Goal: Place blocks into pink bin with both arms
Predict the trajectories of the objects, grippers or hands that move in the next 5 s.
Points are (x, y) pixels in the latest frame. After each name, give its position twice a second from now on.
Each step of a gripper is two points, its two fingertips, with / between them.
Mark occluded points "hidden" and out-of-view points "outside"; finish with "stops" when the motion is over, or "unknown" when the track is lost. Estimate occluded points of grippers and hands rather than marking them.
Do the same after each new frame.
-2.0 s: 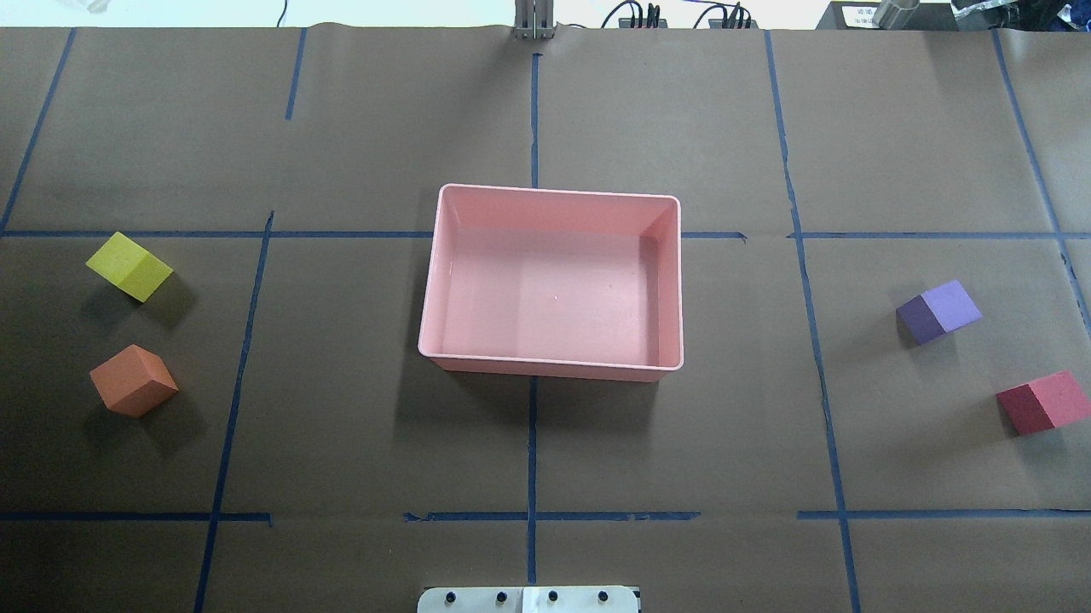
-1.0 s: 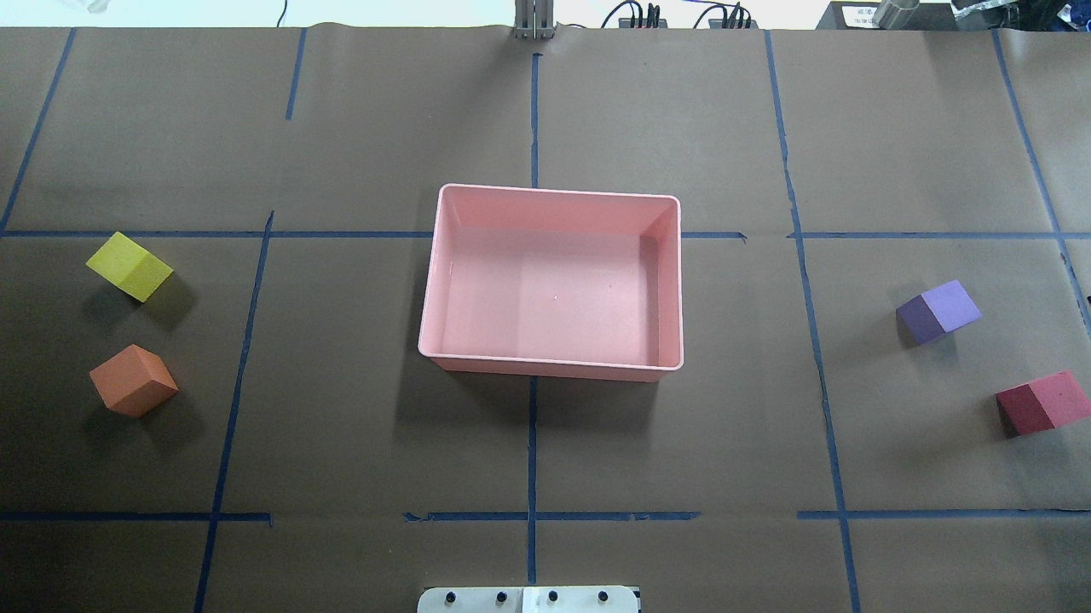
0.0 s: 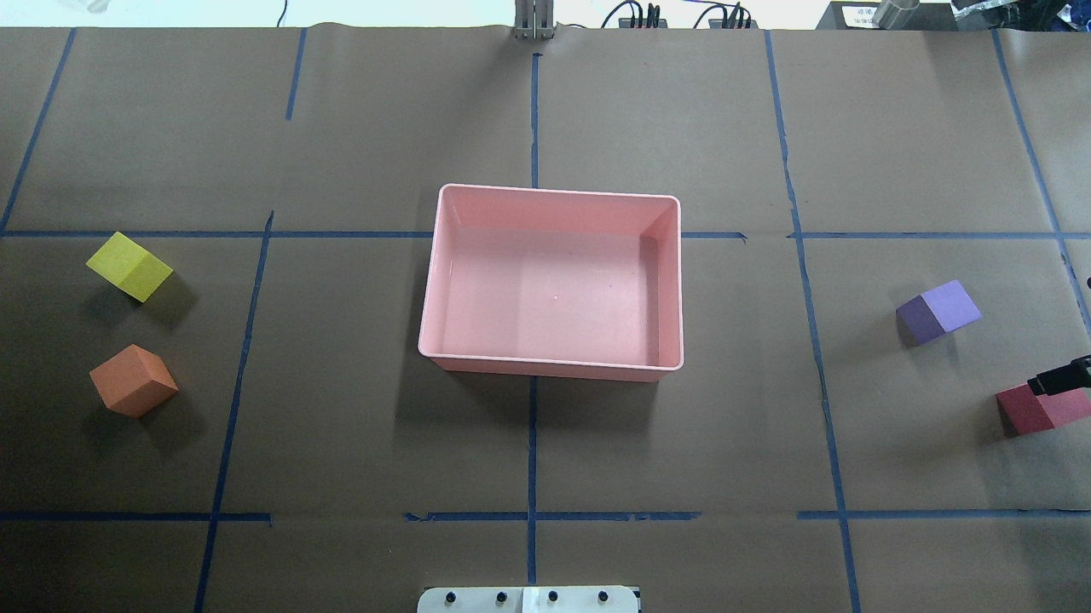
red block: (1043, 404) (1043, 404) (1043, 404) (1037, 397) (956, 314) (767, 262) (592, 274) (583, 257) (594, 267) stops
robot's left gripper: outside outside outside outside outside outside outside outside outside/(10, 234) (57, 188)/(96, 219) (97, 213)/(139, 240)
robot's right gripper: (1036, 386)/outside (1032, 404)/(1089, 386) (1028, 413)/(1078, 395) (1018, 409)/(1056, 395) (931, 328)/(972, 319) (736, 247)/(785, 251) (576, 235)/(632, 250) (565, 211)/(638, 230) (703, 180)/(777, 183) (912, 170)/(983, 150) (1032, 187)/outside

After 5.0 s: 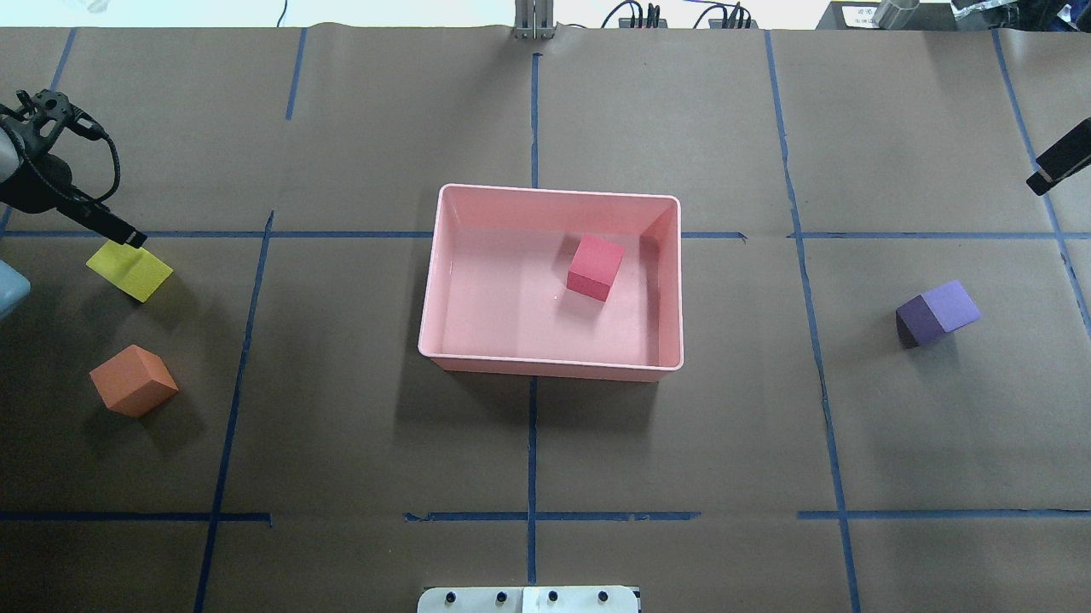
yellow block: (130, 267) (132, 271) (139, 271) (160, 260) (180, 249) (242, 238) (405, 225) (512, 249) (539, 272) stops
robot's left gripper: (97, 214)/(139, 242) (101, 241)/(142, 267) (122, 264)/(163, 286) (129, 271)/(165, 290) (150, 268)/(176, 283) (217, 210)/(249, 220) (382, 189)/(424, 187) (462, 231)/(533, 229) stops
robot's right gripper: (1034, 188)/outside (1045, 194)/outside (1047, 197)/outside (1047, 197)/outside (1048, 200)/outside (1059, 214)/outside (1053, 220)/outside (1004, 242)/(1063, 217) (946, 289)/(1001, 266) (932, 317)/(985, 295) (922, 334)/(973, 311)

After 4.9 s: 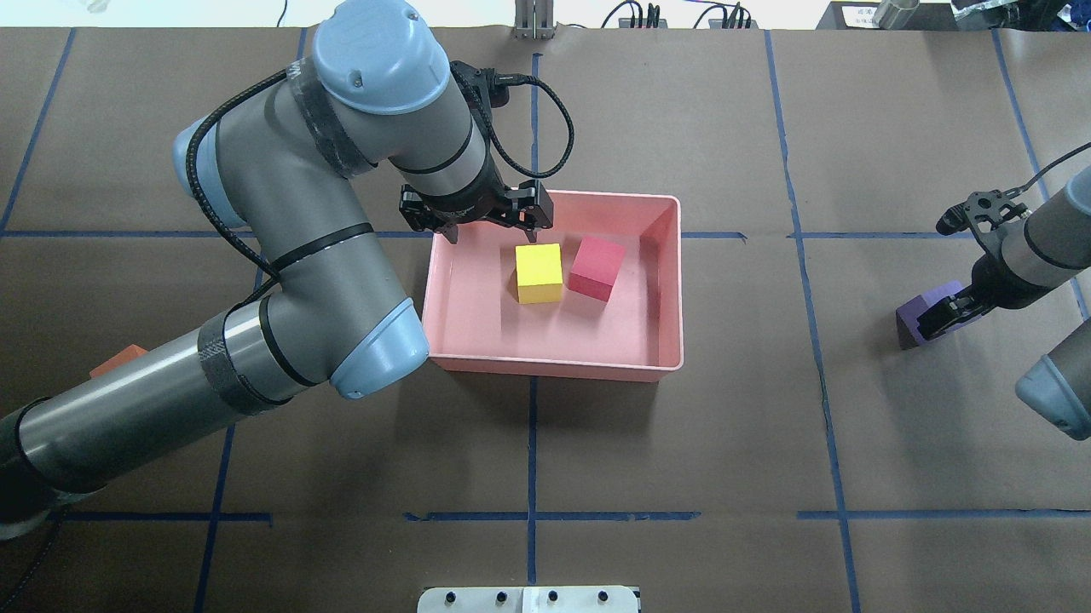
purple block: (938, 312) (920, 300) (865, 266) (779, 231) (650, 286) (636, 320) (632, 332) stops
robot's left gripper: (458, 236)/(530, 235) (453, 238)/(525, 239) (390, 249)/(457, 264) (256, 238)/(311, 268) (174, 239)/(219, 279) (166, 242)/(210, 282) (142, 258)/(185, 298) (102, 287)/(142, 329) (95, 317)/(131, 363) (106, 348)/(140, 393) (116, 366)/(150, 410)
robot's right gripper: (925, 332)/(977, 309) (911, 326)/(953, 308) (846, 278)/(884, 270) (755, 236)/(800, 236) (628, 282)/(674, 290) (601, 332)/(673, 343) (646, 318)/(722, 320) (732, 289)/(807, 280) (781, 283)/(855, 269) (794, 286)/(868, 271) (799, 288)/(873, 274)

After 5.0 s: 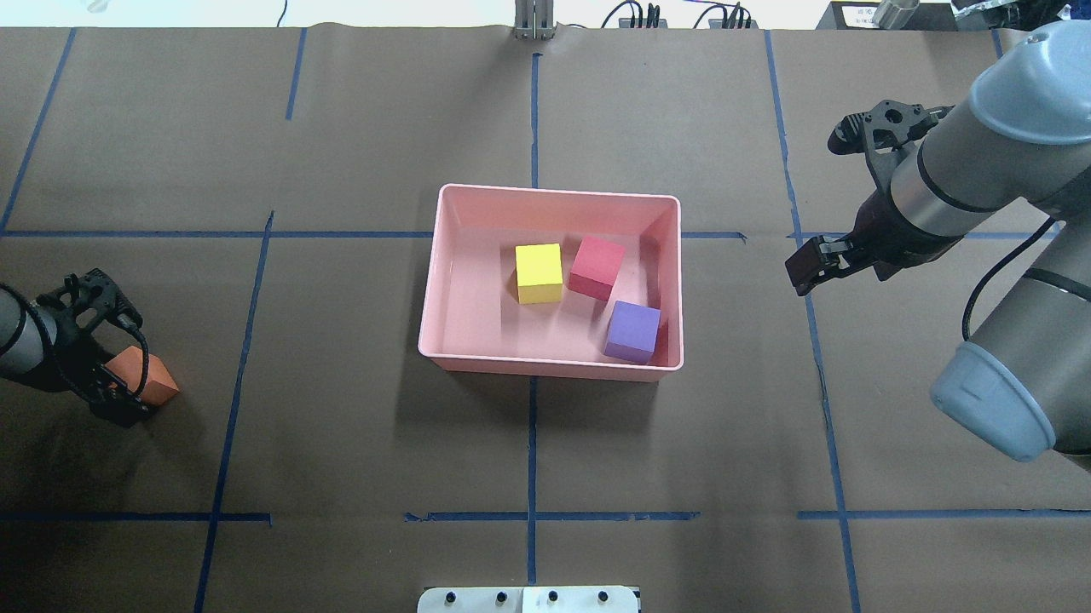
orange block: (138, 380) (152, 387) (167, 388) (257, 322) (348, 254) (451, 262) (480, 281) (477, 296) stops
robot's left gripper: (117, 368)/(150, 412) (142, 379)/(169, 418) (164, 378)/(183, 405) (226, 310)/(250, 334) (339, 248)/(375, 265) (446, 255)/(488, 264) (440, 251)/(508, 264) (376, 247)/(442, 267) (226, 194)/(283, 227) outside/(32, 202) outside
robot's right gripper: (799, 288)/(874, 274) (807, 283)/(881, 270) (842, 261)/(915, 245) (951, 247)/(1019, 223) (1089, 273)/outside outside outside outside outside outside outside

